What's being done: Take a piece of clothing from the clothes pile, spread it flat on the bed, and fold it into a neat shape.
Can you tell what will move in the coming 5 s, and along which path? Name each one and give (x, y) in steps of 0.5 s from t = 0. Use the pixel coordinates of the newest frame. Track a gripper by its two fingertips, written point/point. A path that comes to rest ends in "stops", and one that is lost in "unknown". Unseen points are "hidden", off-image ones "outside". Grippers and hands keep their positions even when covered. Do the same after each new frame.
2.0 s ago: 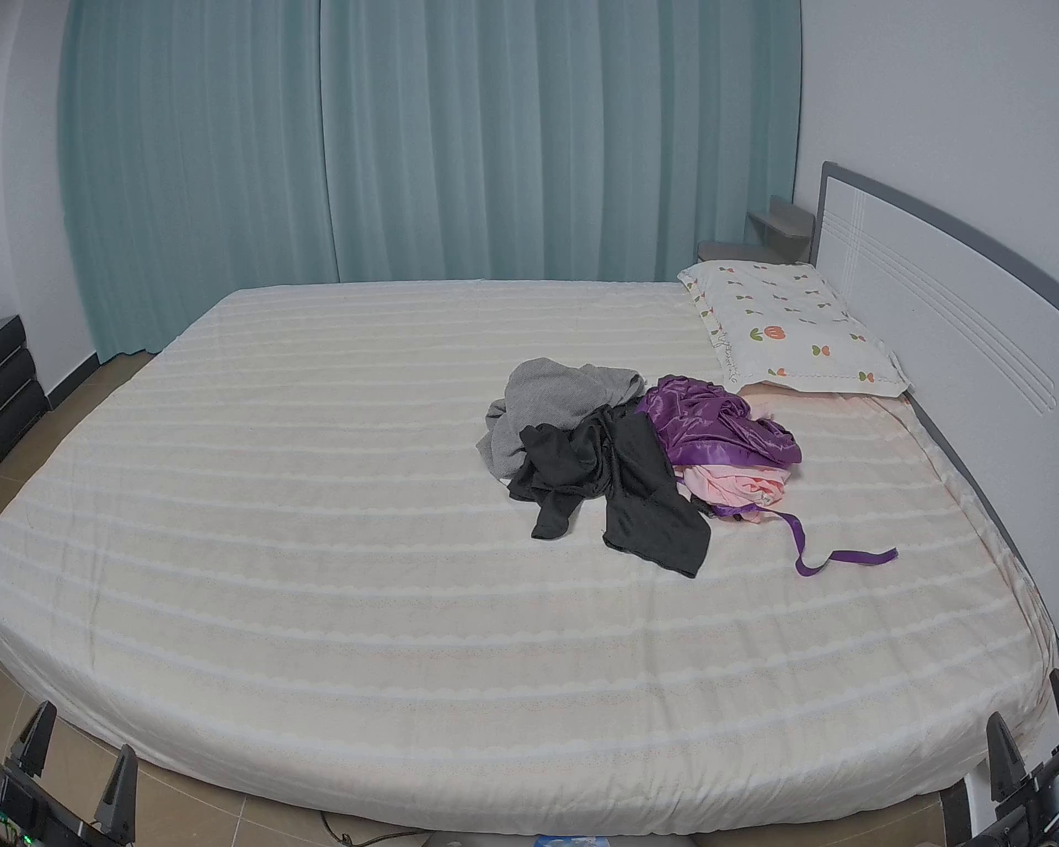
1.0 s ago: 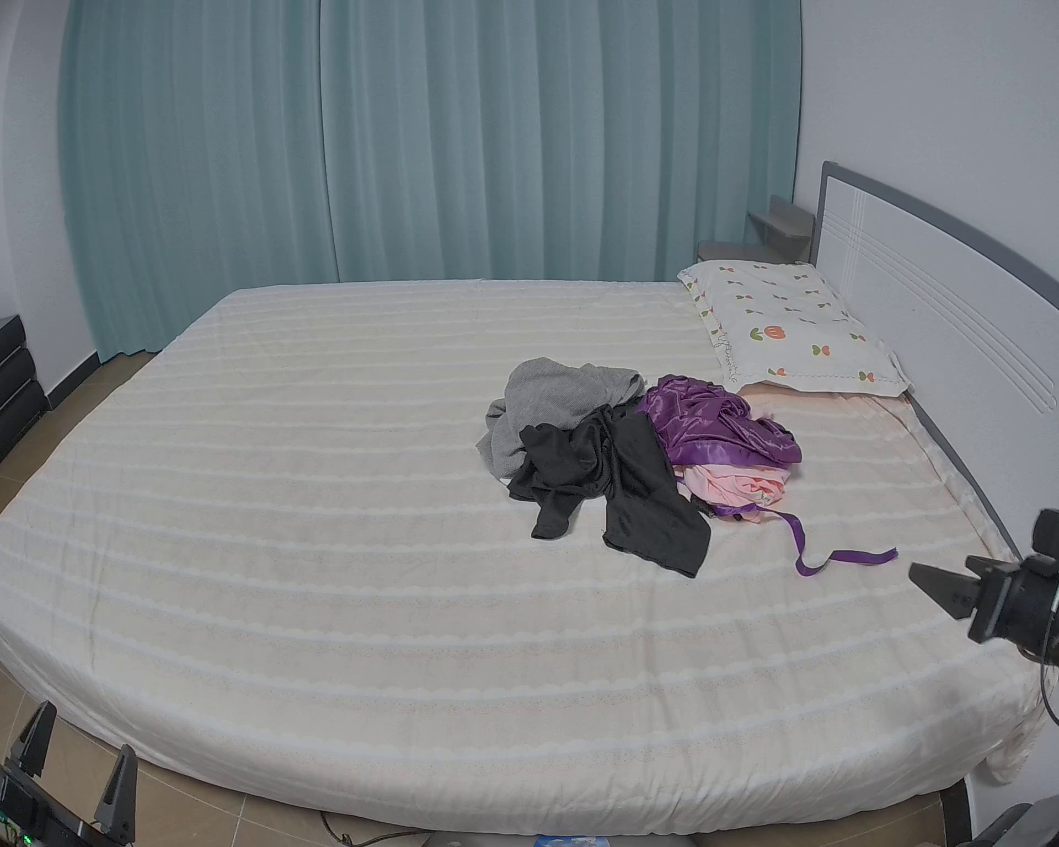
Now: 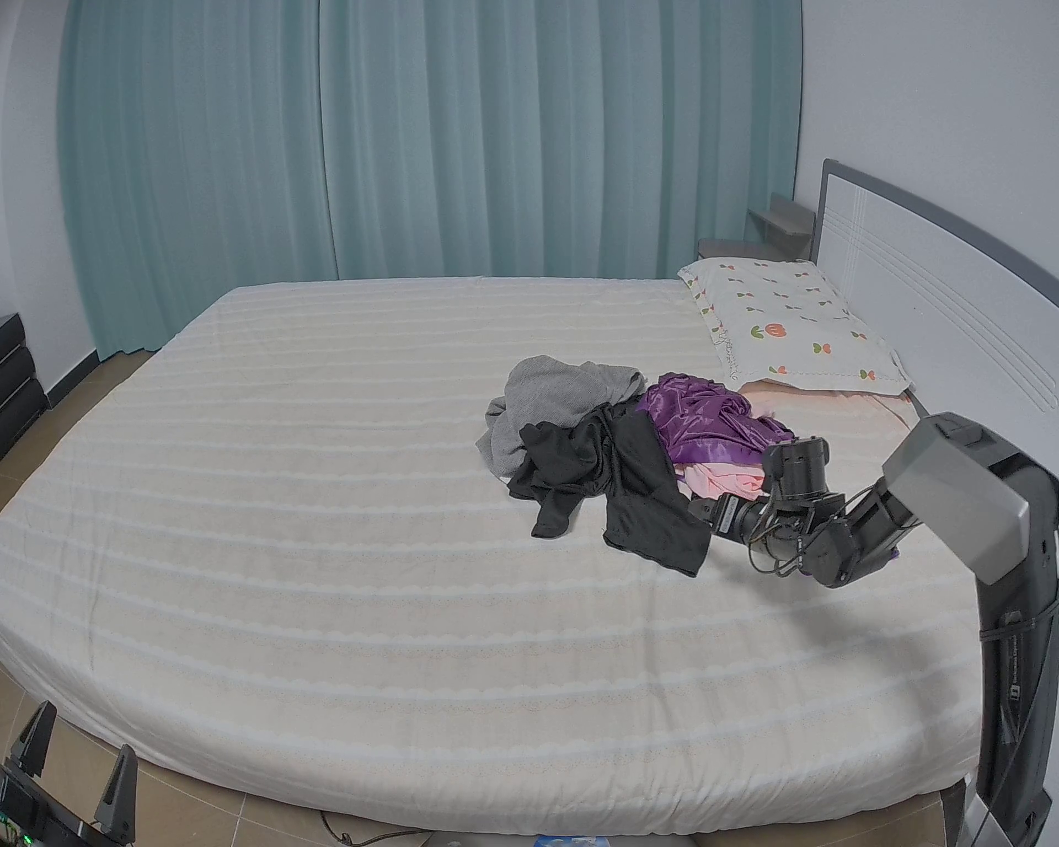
black T-shirt: (614, 481) (614, 481) (614, 480) (615, 478) (617, 475) (625, 468) (639, 461) (650, 455) stops
robot's left gripper: (54, 706)/(129, 749) (54, 706)/(129, 749) (54, 706)/(129, 749) (54, 706)/(129, 749) (54, 706)/(129, 749) (56, 705)/(134, 753) (10, 658)/(69, 696) (109, 615)/(180, 655) (262, 623)/(340, 651) (401, 591)/(480, 605) (487, 585)/(560, 598)
robot's right gripper: (694, 508)/(751, 529) (663, 540)/(718, 560) (650, 528)/(699, 548) (662, 538)/(665, 541) (684, 515)/(686, 517) (700, 348)/(702, 352) (706, 262)/(707, 266) (702, 252)/(703, 256) (697, 250)/(698, 254) (695, 243)/(696, 248) (697, 239)/(698, 244)

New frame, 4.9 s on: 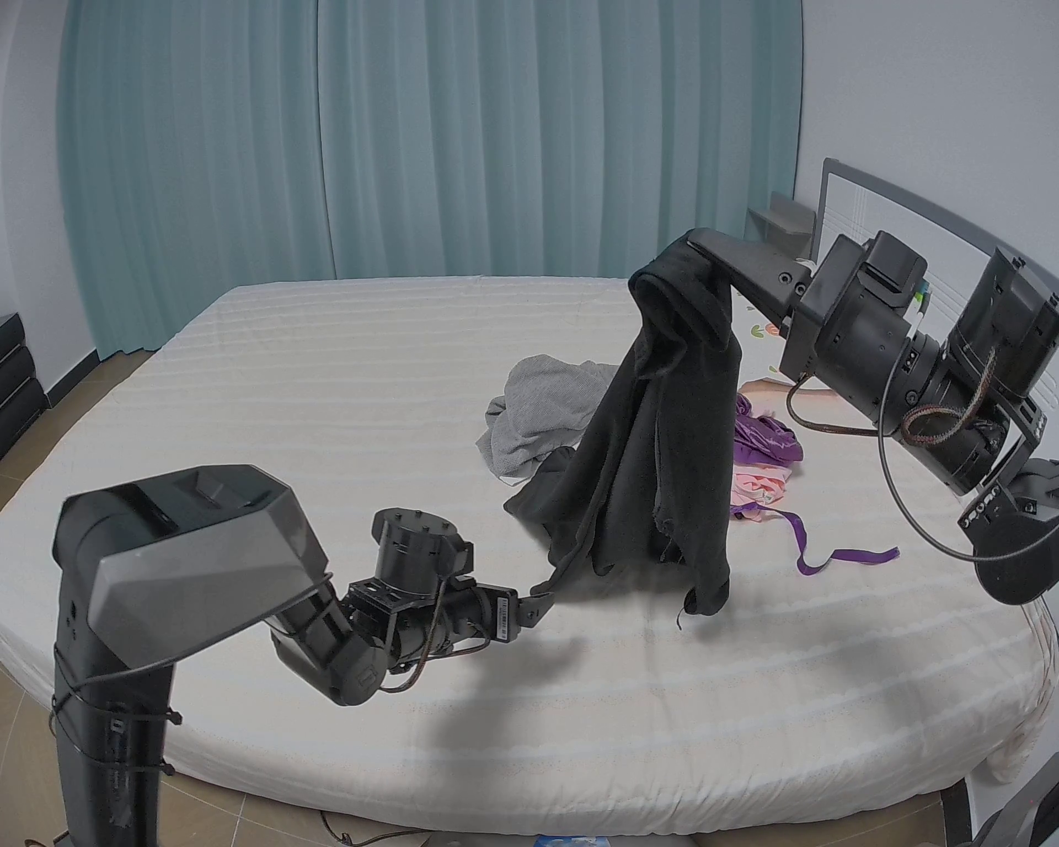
black T-shirt: (647, 450) (645, 455) (647, 471) (630, 448) (585, 478) (564, 542) (566, 557) (563, 541) (559, 536) (578, 534) (597, 531)
robot's left gripper: (472, 585)/(547, 597) (526, 581)/(569, 587) (518, 573)/(522, 573) (428, 443)/(432, 442) (338, 364)/(343, 361) (369, 486)/(373, 483) (378, 526)/(382, 523) (367, 513)/(371, 510) (353, 498)/(357, 495) (352, 495)/(355, 493) (345, 491)/(349, 488)
robot's right gripper: (698, 239)/(698, 243) (697, 246)/(698, 251) (709, 270)/(711, 274) (750, 269)/(752, 272) (758, 281)/(761, 284) (733, 401)/(736, 403) (732, 425)/(735, 427) (727, 429)/(730, 432) stops

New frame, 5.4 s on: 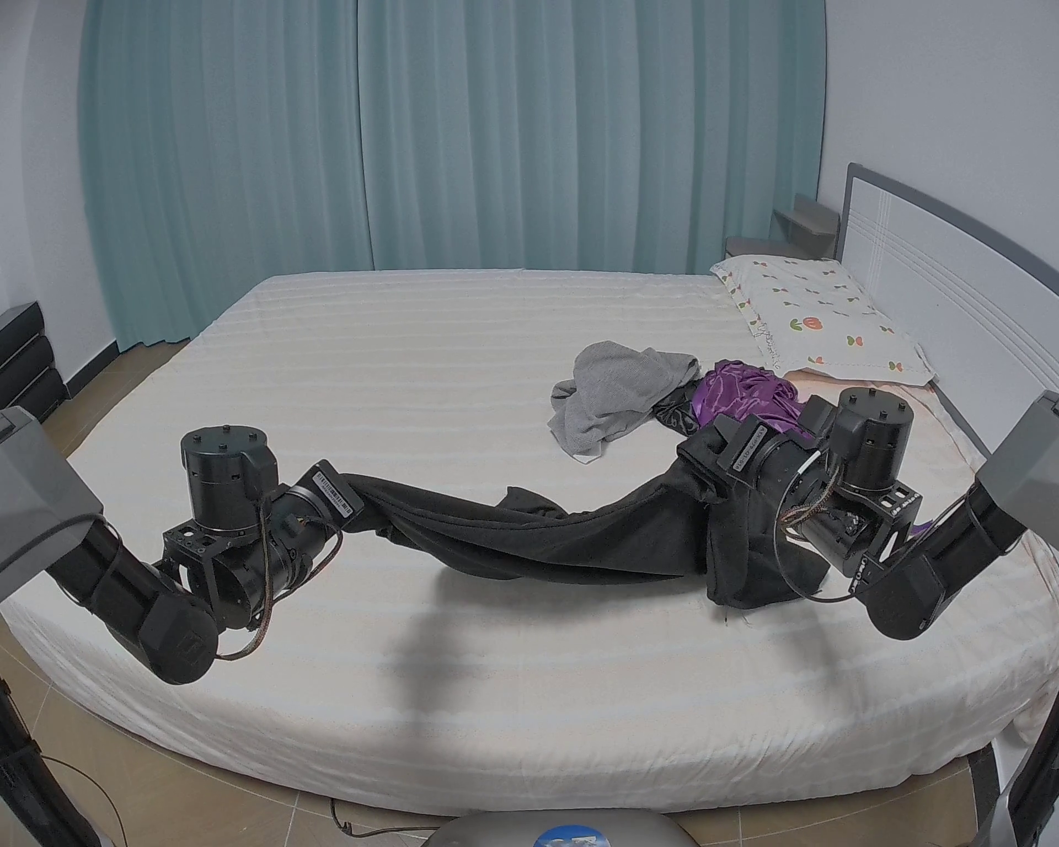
black T-shirt: (612, 529) (620, 529) (629, 529) (621, 528) (614, 528) (614, 534) (611, 519) (602, 499) (594, 479) (590, 511) (584, 585)
robot's left gripper: (344, 488)/(347, 486) (348, 492)/(351, 489) (339, 488)/(342, 485) (326, 476)/(329, 473) (317, 469)/(320, 465) (317, 488)/(320, 485) (309, 506)/(312, 503) (258, 405)/(261, 401) (275, 312)/(278, 307) (334, 353)/(338, 349) (375, 438)/(379, 435)
robot's right gripper: (720, 424)/(723, 426) (721, 423)/(724, 426) (719, 417)/(723, 419) (719, 399)/(723, 402) (721, 397)/(725, 399) (748, 408)/(752, 410) (807, 407)/(809, 410) (947, 243)/(948, 248) (908, 166)/(910, 170) (803, 248)/(806, 251) (742, 368)/(745, 370)

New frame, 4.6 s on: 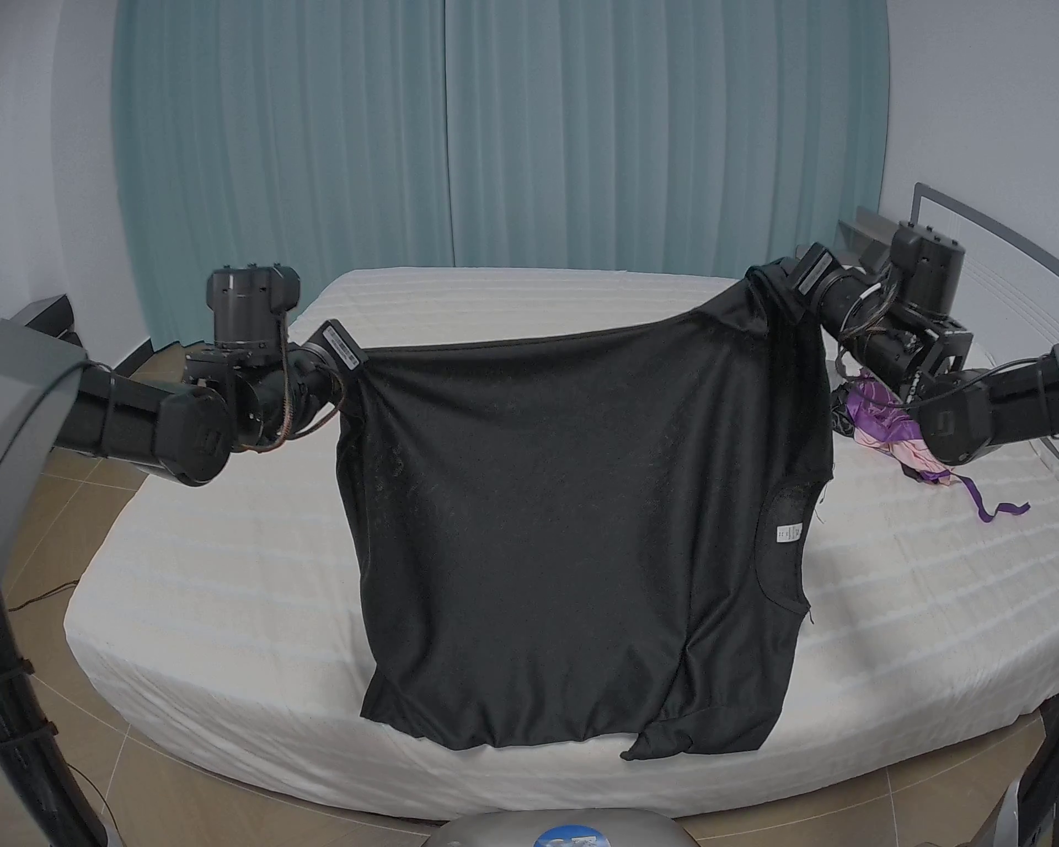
black T-shirt: (589, 524) (582, 601) (581, 630) (582, 632) (582, 634) (582, 634) (582, 634) (582, 634) (591, 619) (586, 629) (586, 629)
robot's left gripper: (343, 370)/(346, 367) (381, 451)/(384, 448) (374, 514)/(423, 472) (353, 495)/(400, 445) (361, 571)/(415, 529) (349, 529)/(388, 472) (345, 560)/(381, 500) (330, 569)/(361, 507) (326, 574)/(357, 512) stops
robot's right gripper: (789, 270)/(792, 273) (737, 385)/(741, 387) (709, 446)/(753, 475) (727, 449)/(771, 488) (722, 479)/(766, 518) (714, 484)/(759, 523) (701, 485)/(747, 522) (690, 484)/(727, 513) (705, 428)/(708, 431) (696, 450)/(739, 474) (700, 478)/(749, 499)

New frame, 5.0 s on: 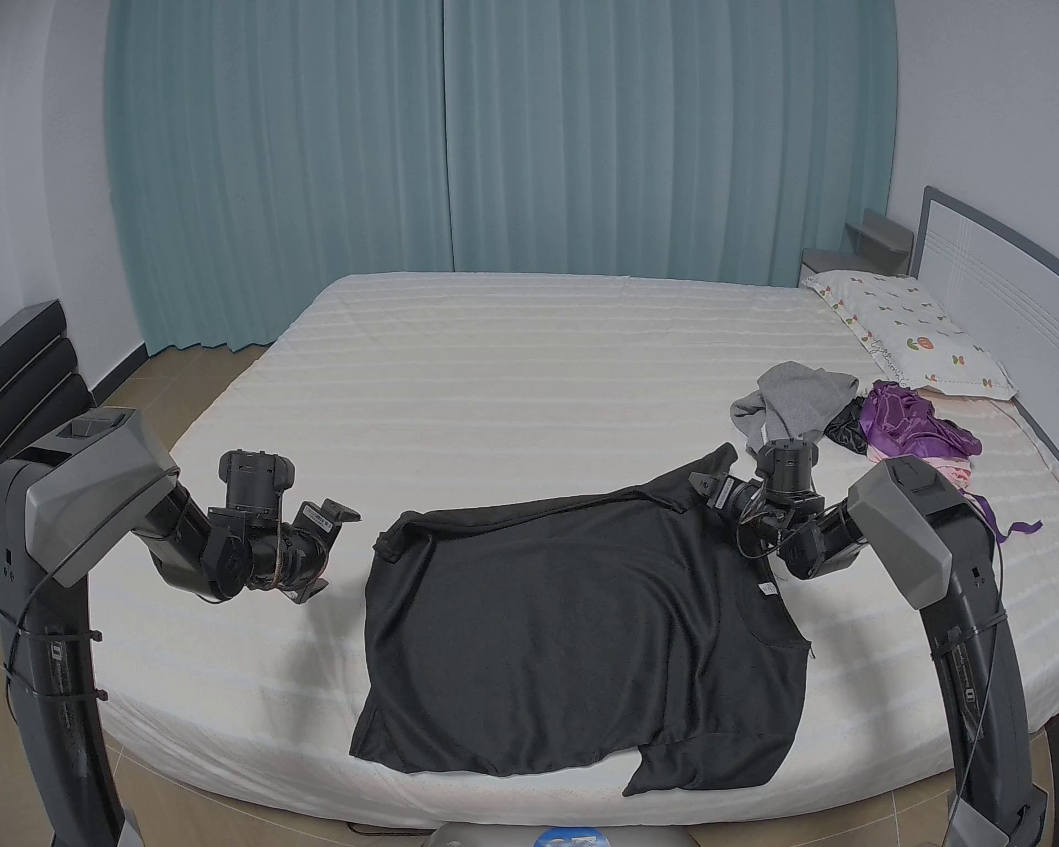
black T-shirt: (586, 629) (587, 627) (589, 625) (589, 625) (589, 625) (589, 625) (589, 625) (586, 605) (578, 595) (561, 601) (551, 605)
robot's left gripper: (325, 581)/(356, 520) (324, 584)/(356, 522) (325, 584)/(356, 523) (325, 586)/(356, 525) (320, 596)/(354, 534) (314, 623)/(351, 559) (318, 644)/(356, 579) (316, 665)/(357, 602) (331, 675)/(376, 614) (321, 687)/(371, 633) (296, 710)/(356, 673)
robot's right gripper: (700, 478)/(749, 499) (719, 482)/(758, 500) (760, 470)/(762, 471) (746, 465)/(785, 488) (768, 491)/(808, 529) (796, 559)/(838, 600) (798, 589)/(840, 631) (791, 610)/(832, 651) (787, 618)/(828, 658) (784, 624)/(824, 665) (783, 627)/(824, 667)

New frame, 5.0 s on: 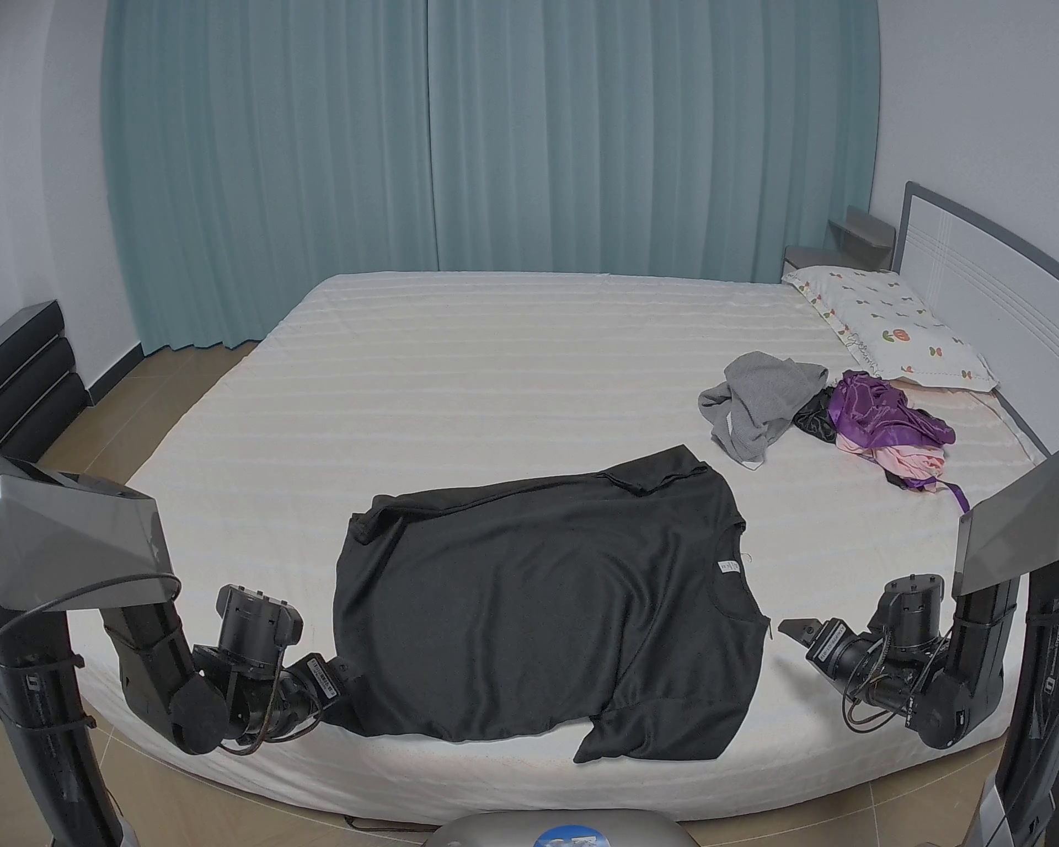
black T-shirt: (551, 605) (551, 605) (548, 607) (543, 604) (542, 599) (539, 591) (537, 584) (537, 582) (538, 582) (538, 582) (544, 590)
robot's left gripper: (296, 710)/(356, 673) (318, 706)/(335, 697) (297, 710)/(301, 708) (262, 692)/(265, 690) (261, 683)/(265, 682) (272, 666)/(275, 664) (275, 662)/(278, 660) (274, 664)/(277, 662) stops
robot's right gripper: (783, 627)/(824, 667) (780, 625)/(820, 665) (770, 627)/(812, 665) (727, 643)/(776, 674) (741, 629)/(744, 630) (739, 571)/(742, 573) (713, 546)/(740, 565) (712, 595)/(763, 619) (685, 646)/(740, 660) (686, 645)/(734, 652) (730, 654)/(733, 655)

